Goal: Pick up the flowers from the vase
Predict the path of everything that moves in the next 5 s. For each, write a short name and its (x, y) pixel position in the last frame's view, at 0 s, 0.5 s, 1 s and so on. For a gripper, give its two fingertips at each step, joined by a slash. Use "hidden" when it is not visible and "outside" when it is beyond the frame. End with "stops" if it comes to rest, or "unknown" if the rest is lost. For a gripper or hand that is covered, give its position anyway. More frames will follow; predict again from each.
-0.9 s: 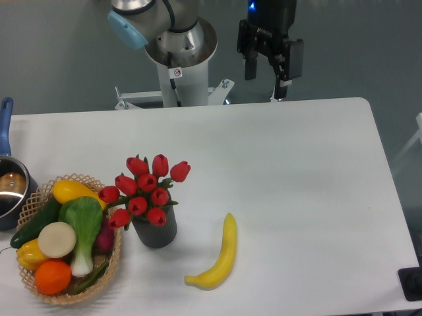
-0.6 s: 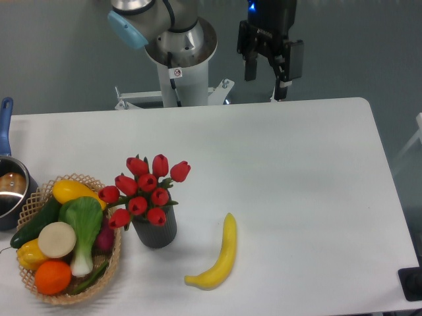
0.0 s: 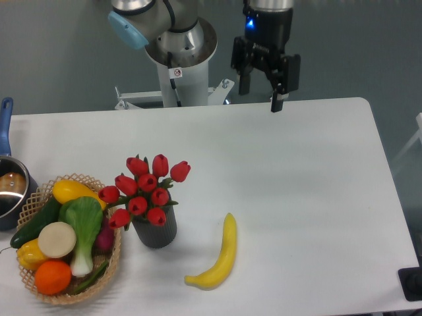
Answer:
red tulip bouquet: (145, 194) (145, 194) (145, 194) (145, 194) (145, 194) (145, 194) (145, 194) (145, 194) (144, 194) (142, 193) (135, 192)
gripper: (275, 110)/(245, 94) (259, 126)/(225, 112) (230, 139)/(196, 120) (203, 151)/(170, 127) (196, 168)/(165, 142) (188, 183)/(159, 156) (183, 198)/(155, 169) (170, 203)/(144, 173) (163, 207)/(139, 176) (157, 211)/(134, 179) (147, 208)/(133, 189)

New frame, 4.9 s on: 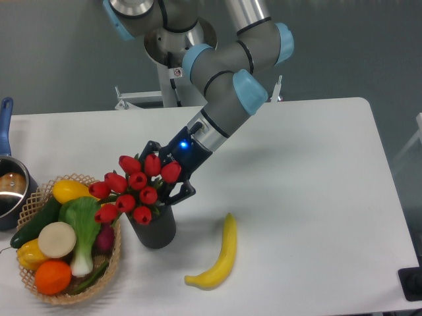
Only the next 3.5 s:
red tulip bouquet: (135, 192) (132, 192) (130, 187) (134, 176) (145, 159) (157, 145) (178, 133) (210, 123)
gripper: (148, 209)/(133, 188) (144, 206)/(133, 191) (144, 204)/(133, 188) (140, 195)/(129, 180) (152, 181)/(138, 166) (157, 171)/(141, 154) (176, 161)/(158, 144) (214, 151)/(193, 135)

